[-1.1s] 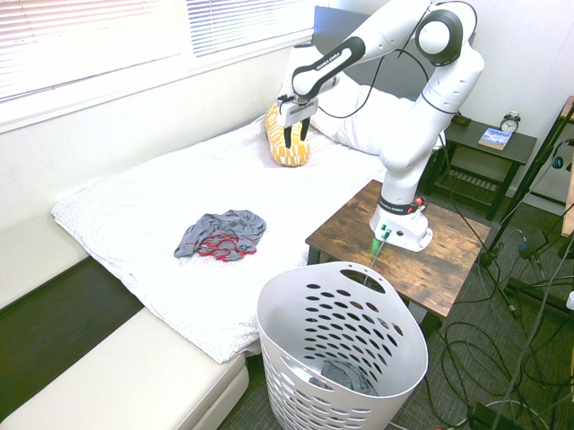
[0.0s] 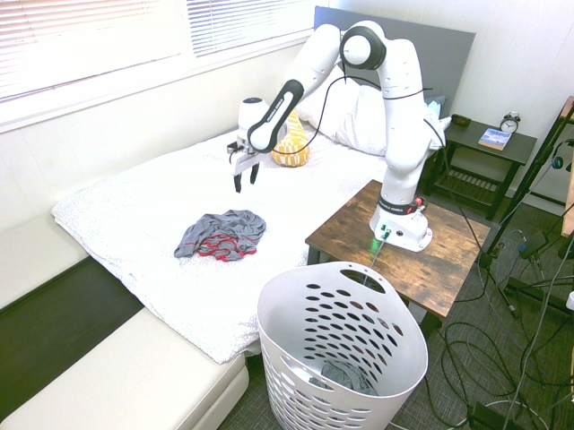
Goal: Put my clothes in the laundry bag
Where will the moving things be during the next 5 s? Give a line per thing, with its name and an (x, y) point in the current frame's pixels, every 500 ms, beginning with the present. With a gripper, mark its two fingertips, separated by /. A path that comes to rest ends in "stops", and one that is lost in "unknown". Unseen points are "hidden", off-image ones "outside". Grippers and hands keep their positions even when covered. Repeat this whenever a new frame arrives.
gray garment with red trim: (222, 236) (222, 236) (222, 236) (222, 236) (222, 236) (221, 236) (220, 236) (212, 229) (206, 196) (237, 175) (261, 223)
robot gripper with black fingers: (239, 193)/(252, 184) (240, 226)/(253, 215) (241, 249)/(253, 239) (241, 252)/(252, 242) (242, 252)/(251, 243) (243, 250)/(247, 246) (238, 245)/(240, 242) (217, 201)/(220, 199) (207, 143)/(210, 141) (223, 112)/(226, 110) (275, 153)/(273, 149)

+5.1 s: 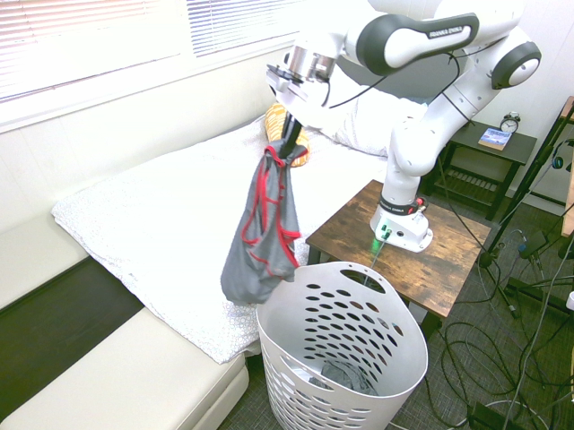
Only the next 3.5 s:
gray garment with red trim: (264, 230) (299, 269) (313, 297) (314, 317) (314, 323) (316, 341) (323, 376) (323, 376)
robot gripper with black fingers: (283, 159)/(280, 155) (332, 212)/(328, 208) (362, 261)/(358, 257) (371, 292)/(366, 288) (371, 302)/(366, 298) (361, 300)/(354, 290) (337, 288)/(328, 270) (268, 225)/(269, 207)

